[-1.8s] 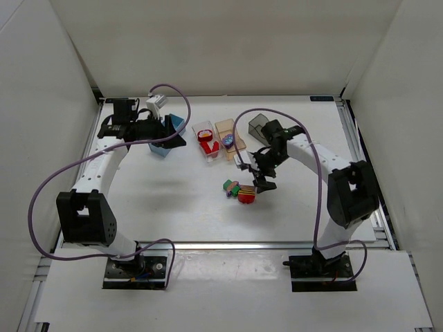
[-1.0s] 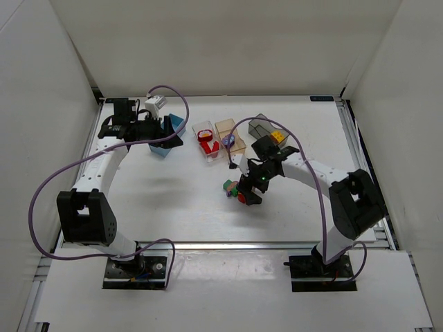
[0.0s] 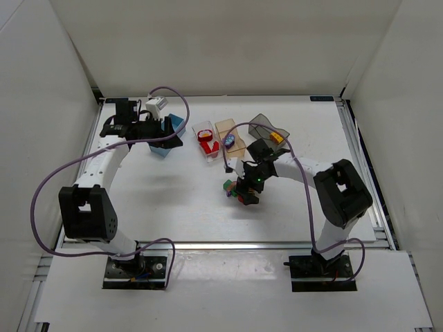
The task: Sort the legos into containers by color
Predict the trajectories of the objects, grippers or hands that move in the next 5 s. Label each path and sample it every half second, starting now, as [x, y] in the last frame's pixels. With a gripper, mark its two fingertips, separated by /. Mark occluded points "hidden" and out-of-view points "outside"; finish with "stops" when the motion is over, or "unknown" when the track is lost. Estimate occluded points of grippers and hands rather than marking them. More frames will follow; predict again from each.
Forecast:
red lego piece: [246, 198] [247, 194] [234, 160] [212, 147] [207, 145] [208, 145] [208, 145] [208, 146] [208, 146] [207, 147] [211, 146]
yellow lego with black stripes: [246, 192] [249, 189] [236, 155] [215, 143] hidden hidden hidden hidden [211, 142] [210, 143] [215, 142]
purple lego with brown pattern: [247, 187] hidden [233, 140] hidden hidden hidden hidden hidden hidden [214, 140] [219, 137]
robot's left gripper: [172, 141]/[183, 143] [175, 142]/[185, 144] [187, 141]/[193, 139] [197, 144]/[203, 143] [200, 140]/[208, 138] [206, 140]/[211, 139] [206, 140]/[210, 139] [207, 141]/[209, 140] [203, 141]/[205, 141] [199, 144]/[199, 145] [209, 140]/[208, 143]
robot's right gripper: [244, 204]/[248, 186] [246, 201]/[248, 188] [234, 159]/[237, 145] [212, 151]/[217, 137] [207, 150]/[214, 137] [208, 147]/[216, 135] [207, 146]/[215, 134] [206, 146]/[215, 134] [219, 138]/[230, 123] [244, 129]/[244, 122] [230, 132]/[225, 132]

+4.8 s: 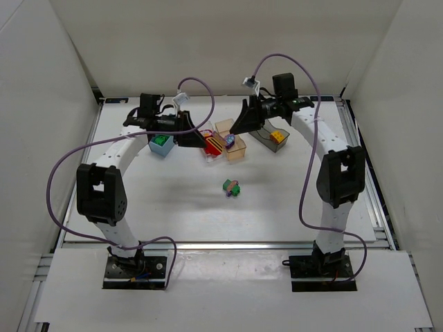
red lego piece: [211, 147] [212, 144] [212, 142] [213, 146] [215, 150] [213, 146] [207, 131] [206, 137] [206, 141] stops
yellow lego with black stripes: [215, 144] [215, 140] [219, 136] [230, 131] [240, 126] [246, 125] [246, 127] [248, 127] [245, 128] [229, 133] [222, 133]
purple lego with brown pattern: [219, 139] [220, 135] [223, 131] [235, 127] [246, 122] [252, 121] [253, 123] [254, 122] [251, 124] [235, 129] [228, 128]
robot's left gripper: [207, 142]/[206, 145] [209, 137]/[208, 140] [209, 135]/[209, 138] [212, 140]/[211, 142] [211, 148]/[210, 151] [209, 147]/[209, 149] [198, 119]/[205, 122] [195, 132]/[203, 134] [204, 123]/[212, 125] [218, 127]/[217, 130] [218, 127]/[216, 131]
robot's right gripper: [233, 132]/[230, 131] [225, 135]/[220, 136] [220, 138]/[218, 138] [219, 136]/[218, 136] [235, 126]/[234, 126] [243, 120]/[242, 120] [247, 123]/[246, 123] [251, 121]/[251, 121] [248, 122]/[248, 122] [227, 128]/[226, 128] [221, 129]/[220, 129]

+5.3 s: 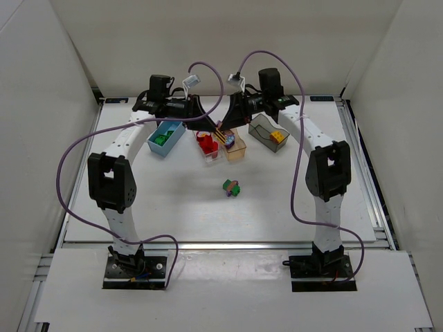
yellow lego with black stripes: [219, 136] [218, 150] [203, 135] [200, 130] [211, 113] [246, 115] [265, 127] [265, 129] [262, 130] hidden [262, 130]
purple lego with brown pattern: [225, 130] [232, 120] [229, 140] [235, 144] [235, 144] [235, 144] [235, 144] [235, 144] [235, 144] [235, 144] hidden
robot's left gripper: [217, 128]/[217, 130] [216, 142]/[216, 143] [199, 126]/[201, 128] [195, 123]/[198, 125] [205, 107]/[209, 108] [243, 109]/[247, 112] [263, 118]/[267, 122] [257, 114]/[268, 122] [193, 80]/[210, 86] [152, 141]/[170, 137] [142, 142]/[163, 139]
robot's right gripper: [219, 129]/[217, 129] [225, 119]/[225, 118] [224, 136]/[228, 133] [228, 143]/[237, 136] [235, 130]/[247, 120] [272, 145]/[292, 133] [289, 146]/[311, 137] [289, 153]/[310, 145] [255, 175]/[264, 162] [238, 191]/[246, 179] [236, 193]/[245, 184]

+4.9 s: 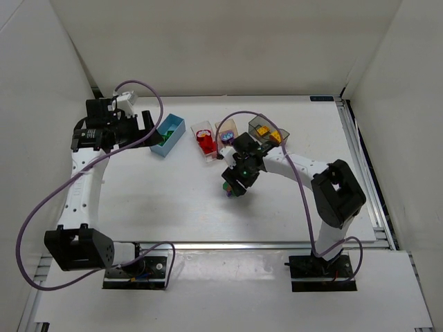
green lego brick: [228, 185] [227, 185] [226, 184] [220, 165] [219, 160] stops
purple lego with orange pattern: [232, 187] [231, 187] [231, 187] [222, 169] [219, 164] stops
green lego brick: [235, 190] hidden hidden [221, 170] [220, 170] [219, 169] [219, 169] [219, 169] [219, 169] hidden hidden
robot's left gripper: [142, 141]/[162, 139] [144, 144]/[164, 141] [144, 144]/[164, 141] [146, 144]/[165, 141] [152, 144]/[170, 142] [159, 152]/[176, 151] stops
robot's right gripper: [236, 195]/[244, 185] [235, 196]/[243, 187] [232, 193]/[239, 185] [234, 190]/[236, 189] [234, 184]/[244, 172] [234, 170]/[238, 159] [229, 169]/[228, 153] [223, 180]/[221, 163] [222, 179]/[221, 161] [218, 172]/[218, 154] [219, 174]/[218, 156]

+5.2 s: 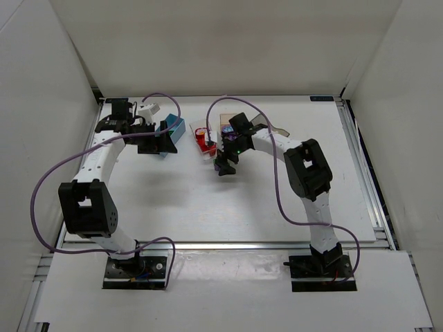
green lego brick: [219, 160] [219, 159] [217, 152] [206, 151] [198, 156] [196, 157] [196, 152] [197, 151] [197, 148] [195, 141] [195, 136]
purple lego with orange pattern: [220, 164] [220, 163] [220, 157] [211, 155] [204, 159] [201, 160] [200, 157] [201, 156] [200, 153] [199, 146] [199, 141]
green lego brick: hidden hidden [224, 160] [215, 159] [209, 163] [206, 163] [205, 162] [206, 161] [205, 157] [205, 150] [204, 145]
robot's left gripper: [160, 152]/[177, 151] [163, 154]/[178, 152] [177, 162]/[186, 158] [192, 153]/[197, 150] [193, 153]/[198, 150] [196, 153]/[198, 151] [197, 154]/[198, 152] [197, 154]/[199, 153] [194, 152]/[196, 152] [195, 139]/[196, 141] [196, 137]/[196, 140]
robot's right gripper: [219, 175]/[219, 157] [220, 172]/[220, 160] [218, 165]/[219, 152] [209, 166]/[207, 151] [202, 170]/[198, 154] [200, 170]/[196, 154] [200, 166]/[196, 149] [200, 166]/[199, 142] [217, 144]/[220, 125] [213, 143]/[210, 140] [207, 142]/[203, 138]

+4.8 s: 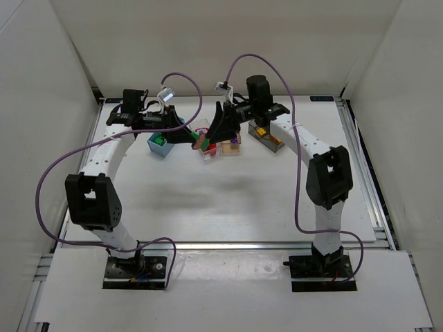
green lego brick: [195, 136] [195, 136] [196, 135] [187, 126] hidden [165, 131] stops
purple lego with orange pattern: [199, 141] [200, 141] [201, 140] [208, 141] [219, 139] [223, 138] [224, 136] [219, 135] [215, 134] [212, 135] [212, 136]
green lego brick: [204, 145] [204, 145] [206, 144] [213, 145] [224, 143] [228, 142] [228, 139] [224, 138] [220, 137] [217, 139] [217, 139]
robot's left gripper: [196, 136]/[196, 139] [196, 136]/[196, 139] [197, 135]/[198, 138] [192, 129]/[194, 132] [167, 114]/[173, 116] [161, 127]/[169, 127] [167, 124]/[180, 123] [205, 127]/[205, 125] [209, 133]/[208, 132] [212, 134]/[211, 134] [212, 135]/[212, 136]
robot's right gripper: [208, 142]/[205, 137] [205, 145]/[202, 142] [204, 146]/[203, 144] [210, 147]/[209, 145] [224, 145]/[223, 143] [226, 144]/[226, 142] [226, 142]/[226, 139] [221, 142]/[220, 139] [219, 140]/[218, 137] [215, 141]/[214, 139] [215, 142]/[213, 140]

